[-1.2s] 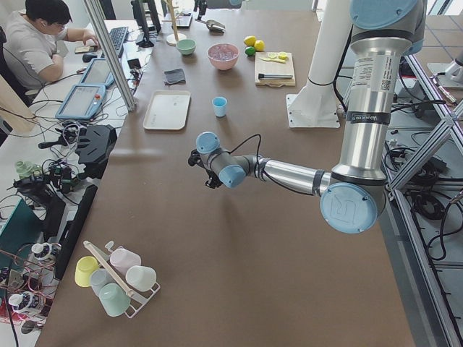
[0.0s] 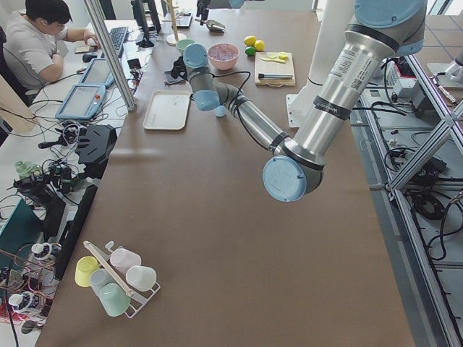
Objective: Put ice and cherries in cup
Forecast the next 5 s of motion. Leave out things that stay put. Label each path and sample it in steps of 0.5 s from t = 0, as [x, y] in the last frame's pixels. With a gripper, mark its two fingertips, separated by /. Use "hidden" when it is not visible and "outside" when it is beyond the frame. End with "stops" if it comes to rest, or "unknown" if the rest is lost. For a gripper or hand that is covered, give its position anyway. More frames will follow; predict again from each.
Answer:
robot's left gripper: [199, 98]/[203, 90] [205, 87]/[209, 80] [205, 88]/[210, 82] [210, 95]/[214, 89] [216, 101]/[220, 94] [216, 101]/[221, 93] [208, 98]/[217, 85] [193, 114]/[203, 100] [181, 138]/[193, 125] [167, 176]/[180, 159] [169, 207]/[180, 186]
robot's right gripper: [201, 25]/[197, 17] [202, 25]/[198, 17] [201, 26]/[198, 18] [201, 26]/[198, 18] [200, 26]/[197, 17] [201, 26]/[198, 17] [201, 26]/[198, 17] [202, 24]/[199, 16] [204, 15]/[201, 8] [208, 10]/[206, 3] [211, 10]/[209, 3]

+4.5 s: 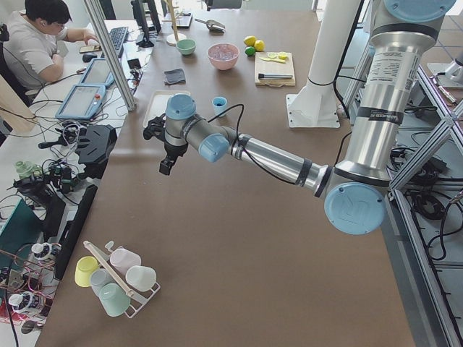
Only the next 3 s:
robot's left gripper: [168, 173]/[180, 156] [169, 205]/[180, 185] [172, 223]/[181, 200] [173, 235]/[180, 211] [175, 239]/[181, 215] [174, 236]/[179, 211] [172, 232]/[177, 207]

